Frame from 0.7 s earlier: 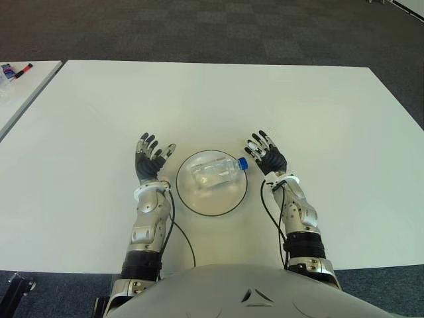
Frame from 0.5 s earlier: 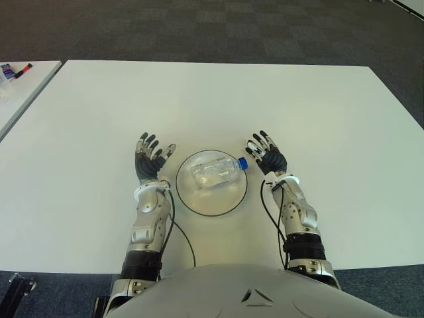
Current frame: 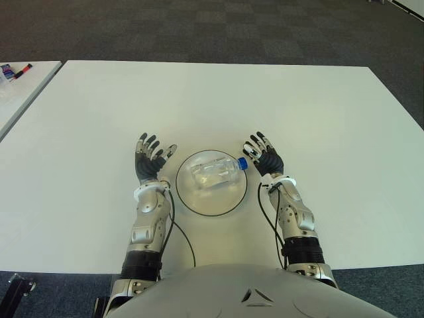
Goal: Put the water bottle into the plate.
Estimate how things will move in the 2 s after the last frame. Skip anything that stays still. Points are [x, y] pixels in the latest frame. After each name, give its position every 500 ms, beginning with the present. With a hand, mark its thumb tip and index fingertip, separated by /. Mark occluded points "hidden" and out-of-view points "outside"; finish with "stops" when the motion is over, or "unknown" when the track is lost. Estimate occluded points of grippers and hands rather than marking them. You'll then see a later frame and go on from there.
left robot hand: [176, 146]/[146, 133] [177, 146]/[147, 132] [179, 149]/[150, 133] [182, 152]/[152, 135] [184, 153]/[154, 136]
right robot hand: [244, 145]/[258, 132] [238, 151]/[255, 131] [234, 154]/[253, 131] [231, 157]/[251, 131] [229, 159]/[250, 131]

